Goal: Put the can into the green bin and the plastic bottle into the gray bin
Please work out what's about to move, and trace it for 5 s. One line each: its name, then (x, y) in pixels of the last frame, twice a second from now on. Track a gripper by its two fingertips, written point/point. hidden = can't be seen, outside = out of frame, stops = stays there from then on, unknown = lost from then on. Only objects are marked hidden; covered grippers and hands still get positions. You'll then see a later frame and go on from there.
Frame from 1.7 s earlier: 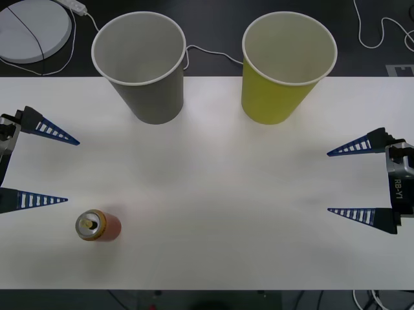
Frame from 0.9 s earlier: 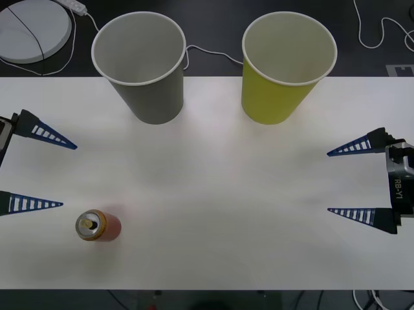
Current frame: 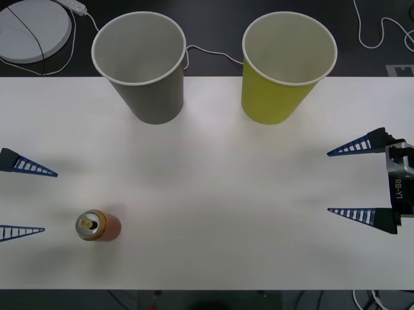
orange and red drink can: (98, 225) (98, 225) (98, 225) (98, 225) (98, 225) (98, 225) (98, 225) (99, 224) (99, 219) (84, 207) (61, 186)
robot's left gripper: (44, 228)/(57, 178) (42, 244)/(53, 194) (51, 252)/(59, 203) (67, 254)/(71, 207) (85, 250)/(83, 205) (100, 249)/(96, 205) (114, 246)/(108, 203) (118, 236)/(114, 209) (117, 227)/(115, 217) (102, 215)/(101, 205) (77, 191)/(77, 181)

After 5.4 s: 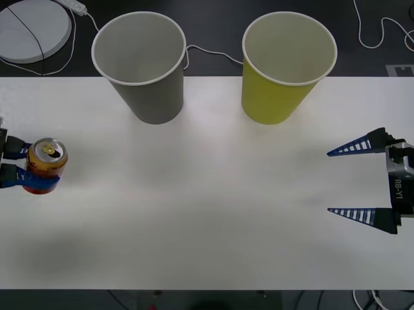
orange and red drink can: (45, 166) (47, 146) (76, 112) (138, 61) (219, 14) (262, 4) (294, 1) (305, 5) (308, 11) (276, 64) (278, 89)
robot's left gripper: (62, 174)/(63, 164) (65, 158)/(66, 147) (97, 125)/(96, 114) (156, 78)/(153, 68) (232, 28)/(225, 20) (273, 15)/(265, 8) (309, 7)/outside (320, 9)/(311, 1) (331, 10)/outside (339, 16)/outside (290, 6)/outside

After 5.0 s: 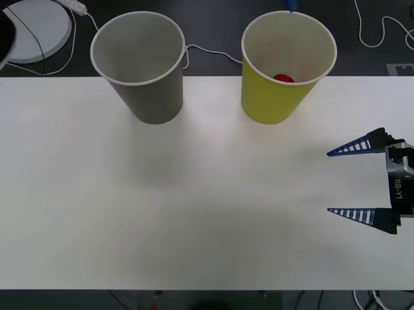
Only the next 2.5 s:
robot's left gripper: (290, 6)/outside (214, 17)/outside (154, 55)/(144, 15) (110, 112)/(112, 63) (83, 154)/(93, 101) (68, 185)/(82, 132)

